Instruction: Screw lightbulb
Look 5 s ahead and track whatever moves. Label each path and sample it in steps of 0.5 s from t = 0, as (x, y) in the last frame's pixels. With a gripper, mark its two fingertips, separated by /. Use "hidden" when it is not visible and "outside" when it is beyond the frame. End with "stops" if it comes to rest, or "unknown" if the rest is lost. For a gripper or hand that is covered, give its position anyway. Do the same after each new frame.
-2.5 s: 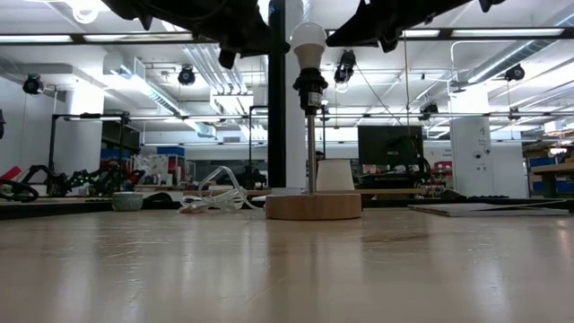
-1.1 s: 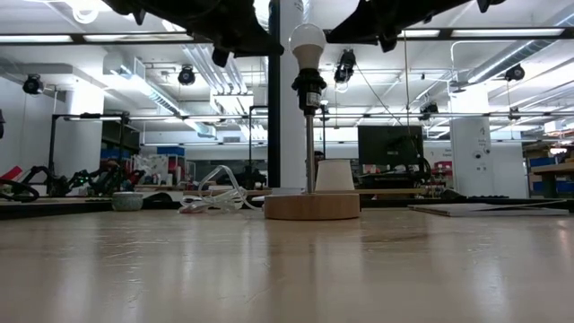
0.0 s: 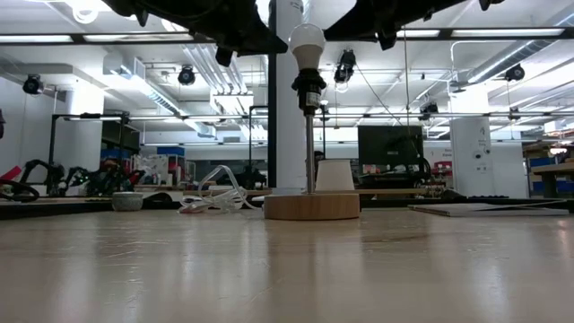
robot's left gripper: (286, 50)/(286, 50) (289, 35)/(289, 35) (291, 44)/(291, 44) (283, 55)/(283, 55) (290, 44)/(290, 44) (286, 52)/(286, 52) (282, 43)/(282, 43) (285, 35)/(285, 35) (282, 40)/(282, 40) (279, 47)/(279, 47) (286, 44)/(286, 44)
robot's right gripper: (326, 34)/(326, 34) (334, 46)/(334, 46) (329, 41)/(329, 41) (330, 41)/(330, 41) (324, 52)/(324, 52) (322, 48)/(323, 48) (330, 55)/(330, 55) (324, 41)/(324, 41) (322, 35)/(322, 35) stops

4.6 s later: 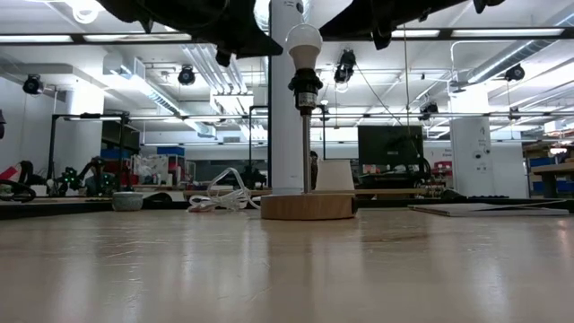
robot's left gripper: (282, 50)/(282, 50) (288, 42)/(288, 42) (289, 32)/(289, 32) (281, 43)/(281, 43) (289, 47)/(289, 47) (281, 41)/(281, 41) (286, 46)/(286, 46) (287, 32)/(287, 32) (279, 43)/(279, 43) (289, 39)/(289, 39) (288, 25)/(288, 25)

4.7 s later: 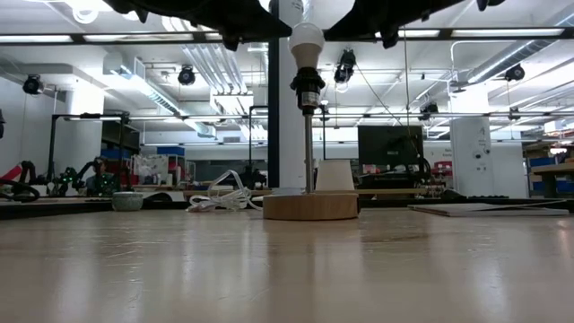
robot's left gripper: (291, 33)/(291, 33) (285, 29)/(285, 29) (294, 28)/(294, 28) (290, 18)/(290, 18) (295, 29)/(295, 29) (293, 12)/(293, 12) (293, 32)/(293, 32) (297, 16)/(297, 16) (290, 30)/(290, 30) (297, 22)/(297, 22) (293, 12)/(293, 12)
robot's right gripper: (326, 36)/(326, 36) (324, 30)/(324, 30) (322, 32)/(322, 32) (326, 34)/(326, 34) (321, 29)/(321, 29) (325, 35)/(325, 35) (322, 27)/(322, 27) (326, 35)/(327, 35) (324, 18)/(324, 18) (324, 21)/(324, 21) (325, 16)/(325, 16)

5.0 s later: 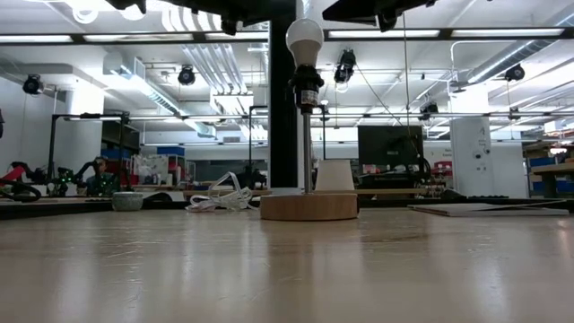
robot's left gripper: (293, 12)/(293, 12) (294, 25)/(294, 25) (295, 17)/(295, 17) (290, 21)/(290, 21) (295, 23)/(295, 23) (291, 23)/(291, 23) (291, 28)/(291, 28) (292, 17)/(292, 17) (284, 29)/(284, 29) (292, 34)/(292, 34) (290, 19)/(290, 19)
robot's right gripper: (325, 16)/(325, 16) (324, 23)/(324, 23) (325, 26)/(325, 26) (325, 12)/(325, 12) (323, 27)/(323, 27) (327, 25)/(327, 25) (322, 30)/(322, 30) (323, 39)/(323, 39) (323, 29)/(323, 29) (322, 28)/(322, 28) (327, 32)/(327, 32)

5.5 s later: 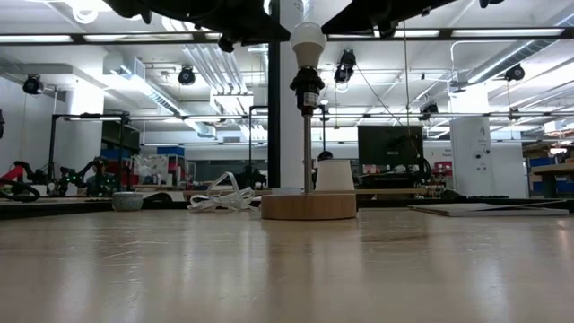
robot's left gripper: (291, 36)/(291, 36) (287, 13)/(287, 13) (290, 33)/(290, 33) (290, 14)/(290, 14) (290, 31)/(290, 31) (291, 13)/(291, 13) (288, 33)/(288, 33) (293, 12)/(293, 12) (289, 37)/(289, 37) (295, 28)/(295, 28) (293, 20)/(293, 20)

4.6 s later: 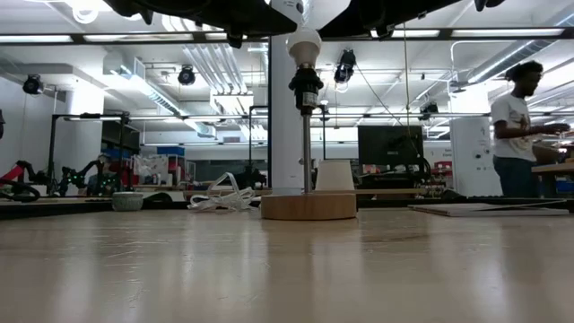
white light bulb: (304, 50) (304, 50) (304, 50) (304, 50) (303, 50) (301, 48) (299, 46) (297, 44) (316, 65) (347, 102) (362, 141)
robot's left gripper: (296, 27)/(296, 27) (289, 21)/(289, 21) (282, 56)/(282, 56) (287, 59)/(287, 59) (288, 57)/(288, 57) (289, 56)/(289, 56) (289, 56)/(289, 56) (289, 56)/(289, 56) (289, 57)/(289, 57) (282, 36)/(282, 36) (261, 15)/(261, 15)
robot's right gripper: (322, 33)/(322, 33) (331, 34)/(331, 34) (330, 63)/(332, 66) (316, 52)/(324, 65) (304, 51)/(313, 66) (294, 48)/(303, 63) (295, 54)/(301, 63) (295, 52)/(301, 61) (299, 42)/(304, 51) (343, 92)/(349, 95) (376, 168)/(384, 169)

